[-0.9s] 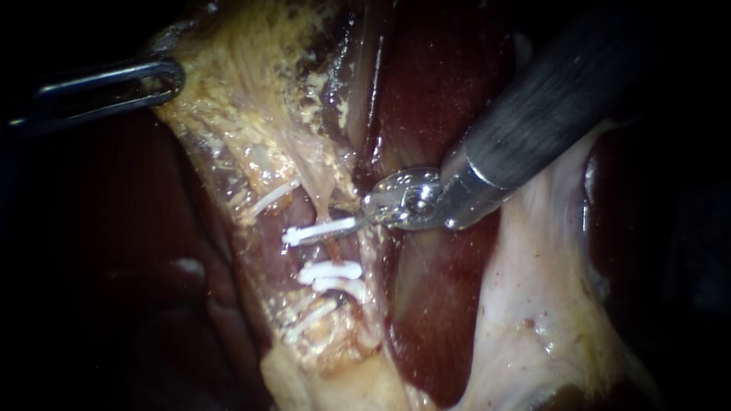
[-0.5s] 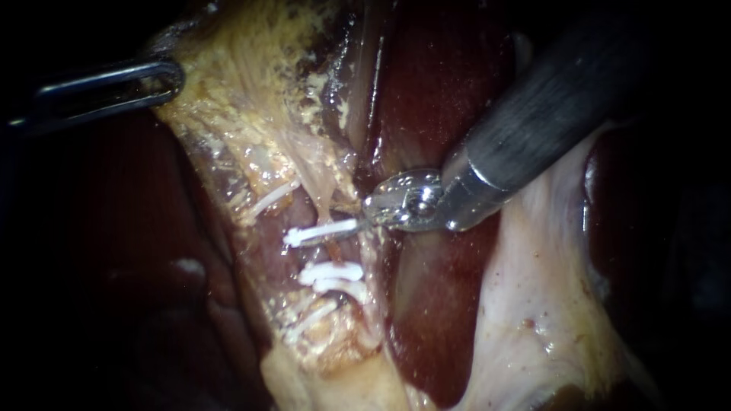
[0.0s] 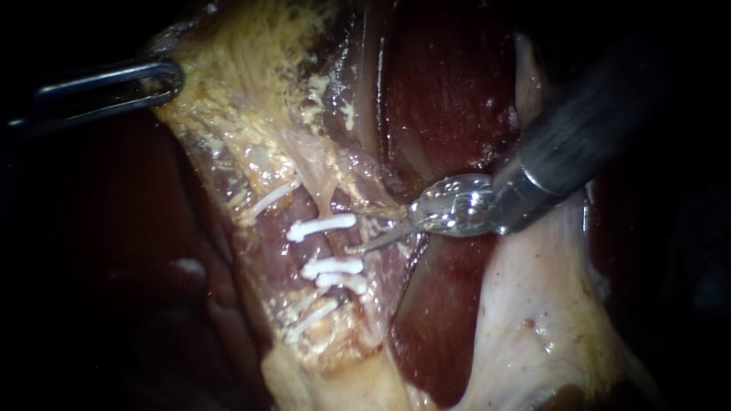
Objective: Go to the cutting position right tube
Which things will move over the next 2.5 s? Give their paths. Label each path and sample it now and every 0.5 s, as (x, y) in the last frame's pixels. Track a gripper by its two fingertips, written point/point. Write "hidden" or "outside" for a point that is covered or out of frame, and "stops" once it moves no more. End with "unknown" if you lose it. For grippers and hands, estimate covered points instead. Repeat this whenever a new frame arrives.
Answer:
right gripper: (346, 252)/(345, 209) (383, 252)/(380, 203) (346, 268)/(347, 220) (314, 283)/(317, 235) (305, 292)/(302, 247) (297, 299)/(290, 257)

